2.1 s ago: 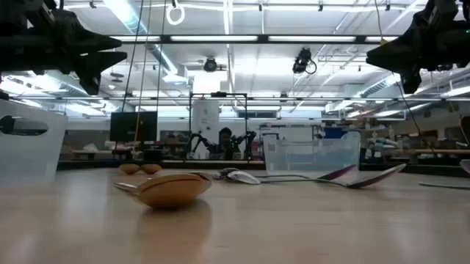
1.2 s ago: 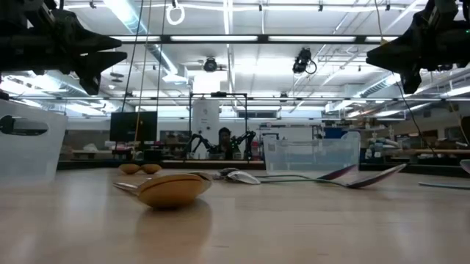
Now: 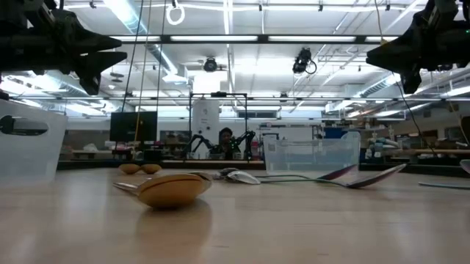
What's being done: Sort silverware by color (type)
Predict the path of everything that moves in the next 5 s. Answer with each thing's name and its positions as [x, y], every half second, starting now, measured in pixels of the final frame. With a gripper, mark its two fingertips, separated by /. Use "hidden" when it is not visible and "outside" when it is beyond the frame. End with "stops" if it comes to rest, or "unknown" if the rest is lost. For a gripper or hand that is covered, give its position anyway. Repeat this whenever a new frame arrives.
iridescent rainbow spoon: [466, 166] [466, 166] [466, 166] [466, 166] [466, 166] [466, 166] [466, 166] [466, 166] [455, 163] [414, 141] [365, 122]
robot's left gripper: [126, 56]/[121, 44] [125, 35]/[120, 23] [135, 46]/[133, 35] [145, 48]/[142, 37] stops
robot's right gripper: [367, 57]/[366, 62] [365, 38]/[365, 44] [354, 33]/[354, 39] [328, 87]/[329, 90] [373, 122]/[370, 124] outside outside outside outside [442, 139]/[441, 139] [335, 113]/[335, 113]

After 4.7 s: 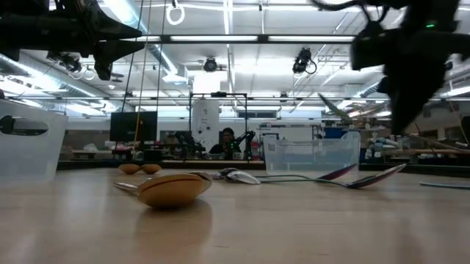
iridescent rainbow spoon: [391, 129] [347, 117] [303, 106] [307, 124] [311, 143] [316, 161] stops
clear plastic bin: [311, 154] [311, 154] [311, 154] [316, 154] [321, 154] [325, 154] stops
robot's left gripper: [145, 46]/[142, 35] [147, 54]/[146, 43] [154, 53]/[153, 42] [155, 56]/[154, 46] [155, 56]/[154, 46] [154, 56]/[154, 46] [154, 55]/[153, 45] [154, 56]/[153, 45] [153, 59]/[152, 49] stops
robot's right gripper: [391, 133]/[391, 133] [311, 97]/[312, 98] [304, 110]/[304, 110] [319, 147]/[319, 147] [325, 165]/[327, 165] [314, 144]/[323, 144] [305, 120]/[309, 121] [333, 108]/[317, 109] [397, 110]/[370, 112] outside/[446, 139] outside

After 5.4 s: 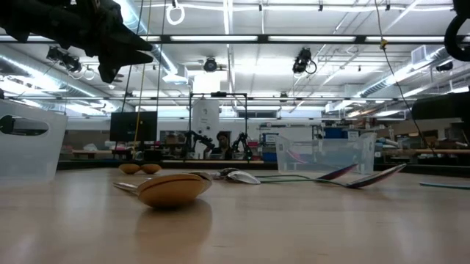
iridescent rainbow spoon: [452, 186] [459, 186] [464, 186] hidden hidden [433, 104] [414, 104] [390, 103] [355, 97] [316, 90] [300, 90]
robot's right gripper: outside outside outside outside outside outside [395, 109]/[394, 110] [389, 104]/[388, 105] [365, 100]/[365, 101] [312, 91]/[312, 92] [292, 88]/[293, 88]

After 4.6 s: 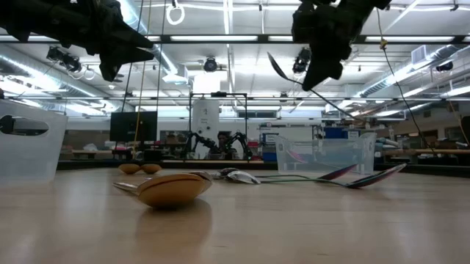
iridescent rainbow spoon: [310, 88] [297, 90] [301, 96] [308, 111] [318, 130] [324, 146] [325, 161] stops
robot's right gripper: [304, 88]/[304, 89] [293, 90]/[294, 90] [297, 95]/[298, 95] [308, 111]/[308, 111] [314, 129]/[314, 129] [324, 147]/[324, 147] [322, 149]/[326, 150] [297, 120]/[300, 121] [295, 100]/[296, 103] [317, 131]/[313, 132] [321, 149]/[308, 146]

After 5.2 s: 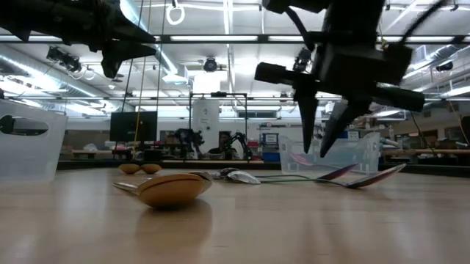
iridescent rainbow spoon: [340, 180] [340, 180] [340, 180] [340, 180] [339, 180] [336, 180] [317, 167] [295, 150] [272, 134] [265, 130] [262, 130]
robot's right gripper: [322, 153]/[308, 151] [326, 155]/[306, 152] [324, 172]/[307, 171] [322, 185]/[307, 185] [327, 191]/[320, 191] [329, 188]/[326, 188] [332, 175]/[328, 175] [332, 171]/[329, 171] [291, 141]/[289, 142] [261, 134]/[261, 135] [257, 135]/[257, 136]

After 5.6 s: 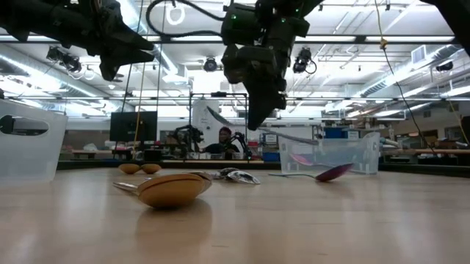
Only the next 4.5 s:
iridescent rainbow spoon: [258, 129] [256, 94] [278, 88] [295, 105] [312, 122] [322, 138] [327, 154] [329, 161] stops
robot's left gripper: [154, 58]/[154, 48] [154, 58]/[154, 48] [154, 59]/[153, 49] [153, 62]/[152, 52] [152, 63]/[152, 53] [152, 65]/[152, 55] [152, 64]/[152, 54] [152, 64]/[152, 54] [147, 74]/[148, 65] [128, 127]/[131, 119]
robot's right gripper: [252, 126]/[252, 127] [250, 90]/[250, 91] [272, 87]/[272, 87] [301, 95]/[302, 95] [312, 118]/[312, 117] [320, 140]/[320, 140] [325, 155]/[326, 155] [325, 155]/[330, 154] [299, 130]/[304, 130] [264, 113]/[267, 114]

